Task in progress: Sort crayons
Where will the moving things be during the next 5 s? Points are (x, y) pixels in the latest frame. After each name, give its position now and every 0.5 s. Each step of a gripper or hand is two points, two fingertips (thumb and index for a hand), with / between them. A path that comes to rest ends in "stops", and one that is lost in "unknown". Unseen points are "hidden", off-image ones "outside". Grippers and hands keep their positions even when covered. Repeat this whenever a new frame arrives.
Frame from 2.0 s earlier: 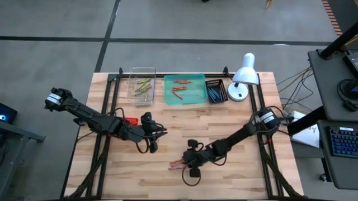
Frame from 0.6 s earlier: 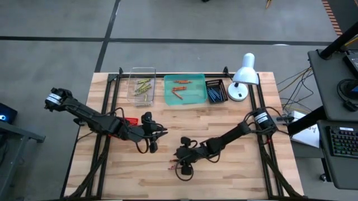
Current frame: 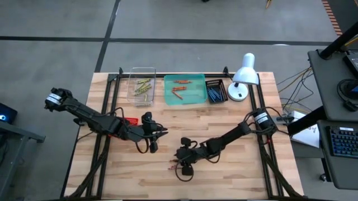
orange crayon: (177, 161) (177, 160) (185, 146) (193, 133) (195, 113) (190, 97) hidden hidden hidden (180, 82) hidden
human hand: outside outside outside outside outside outside (205, 199)/(206, 195) (201, 195)/(202, 189) (198, 192)/(198, 185) (199, 193)/(199, 186) outside
robot's left gripper: (167, 130)/(168, 132) (167, 130)/(168, 132) (168, 130)/(168, 132) (168, 130)/(168, 132) (168, 130)/(168, 132) (168, 120)/(168, 122) (164, 106)/(165, 107) (160, 101)/(161, 102) (160, 101)/(160, 103) (160, 105)/(161, 107) (163, 122)/(163, 123)
robot's right gripper: (174, 161)/(174, 156) (176, 160)/(176, 155) (175, 154)/(175, 154) (192, 126)/(193, 126) (199, 114)/(199, 113) (191, 98)/(191, 98) (186, 82)/(186, 82) (182, 84)/(182, 83) (180, 83)/(181, 81) (180, 84)/(181, 82) (180, 98)/(180, 95)

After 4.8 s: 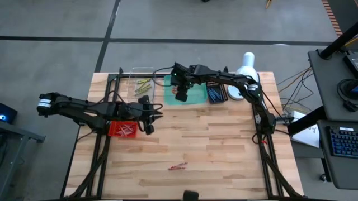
robot's left gripper: (162, 114)/(163, 115) (165, 133)/(165, 134) (175, 150)/(175, 152) (173, 156)/(173, 159) (177, 156)/(177, 161) (176, 156)/(176, 161) (174, 153)/(174, 158) (175, 145)/(176, 150) (175, 144)/(176, 149) (176, 143)/(176, 149) (172, 135)/(173, 140)
robot's right gripper: (179, 89)/(179, 87) (179, 112)/(180, 109) (187, 138)/(187, 136) (191, 145)/(191, 143) (191, 149)/(191, 146) (187, 154)/(186, 152) (186, 156)/(185, 152) (185, 163)/(184, 157) (185, 164)/(184, 159) (184, 162)/(183, 158) (183, 158)/(183, 158)

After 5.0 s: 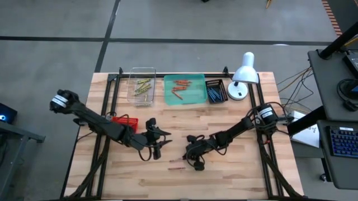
pink crayon: (178, 160) (175, 147) (174, 144) (173, 143) (173, 143) (173, 143) (173, 143) (173, 143) hidden hidden hidden
robot's left gripper: (171, 135)/(172, 140) (169, 138)/(169, 144) (169, 140)/(169, 145) (169, 141)/(169, 144) (170, 143)/(170, 144) (170, 141)/(170, 147) (170, 142)/(171, 144) (170, 143)/(170, 143) (156, 136)/(156, 136) (130, 128)/(130, 128) (120, 123)/(121, 124)
robot's right gripper: (183, 158)/(183, 157) (179, 147)/(179, 146) (177, 143)/(177, 143) (176, 143)/(176, 143) (177, 143)/(177, 143) (178, 143)/(178, 143) (178, 143)/(178, 143) (178, 145)/(178, 142) (180, 141)/(180, 136) stops

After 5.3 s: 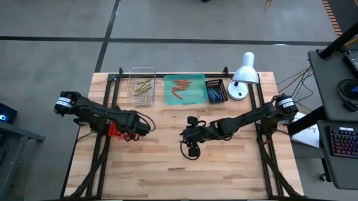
pink crayon: (177, 169) (177, 169) (177, 169) (177, 169) (177, 169) (177, 169) (175, 168) (164, 160) (151, 148) (141, 135) (135, 124)
robot's left gripper: (119, 122)/(120, 125) (131, 118)/(133, 121) (155, 138)/(156, 142) (157, 150)/(158, 154) (158, 156)/(158, 160) (158, 155)/(158, 160) (158, 155)/(159, 159) (154, 157)/(154, 161) (145, 153)/(146, 158) (142, 152)/(142, 157) (138, 146)/(139, 151)
robot's right gripper: (180, 141)/(180, 135) (181, 148)/(180, 142) (183, 161)/(182, 155) (179, 170)/(178, 165) (179, 171)/(179, 165) (180, 168)/(180, 168) (179, 168)/(179, 168) (167, 160)/(167, 160) (153, 148)/(153, 148) (141, 133)/(141, 133) (137, 122)/(137, 122)

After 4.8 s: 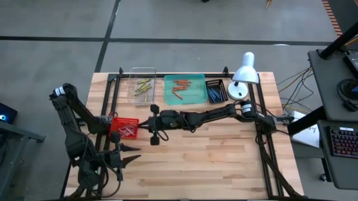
pink crayon: (136, 125) (132, 121) (128, 118) (123, 114) (128, 120) (129, 124) stops
robot's left gripper: (140, 150)/(141, 155) (133, 135)/(134, 140) (127, 123)/(128, 128) (125, 118)/(126, 123) (125, 117)/(126, 122) (125, 117)/(126, 122) (126, 118)/(127, 123) (129, 123)/(129, 125) (134, 128)/(134, 128) (136, 117)/(136, 117) (131, 112)/(131, 112)
robot's right gripper: (138, 125)/(138, 125) (135, 120)/(135, 120) (126, 116)/(126, 116) (124, 113)/(124, 113) (131, 121)/(131, 120) (132, 121)/(132, 121) (130, 123)/(131, 119) (130, 128)/(130, 125) (147, 123)/(147, 120) (170, 114)/(169, 112) (187, 108)/(187, 106)

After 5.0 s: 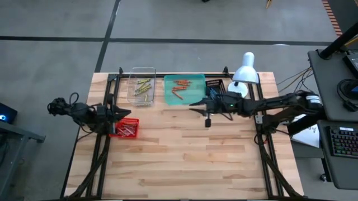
robot's left gripper: (131, 112)/(131, 112) (132, 111)/(132, 111) (133, 112)/(133, 112) (138, 115)/(138, 115) (139, 115)/(139, 115) (138, 113)/(138, 113) stops
robot's right gripper: (188, 108)/(188, 106) (209, 105)/(209, 102) (227, 102)/(228, 99) (231, 102)/(232, 99) (227, 107)/(228, 105) (225, 109)/(226, 107) (224, 111)/(225, 109) (224, 111)/(225, 109) (226, 106)/(227, 105) (225, 111)/(225, 109) (225, 110)/(225, 109)

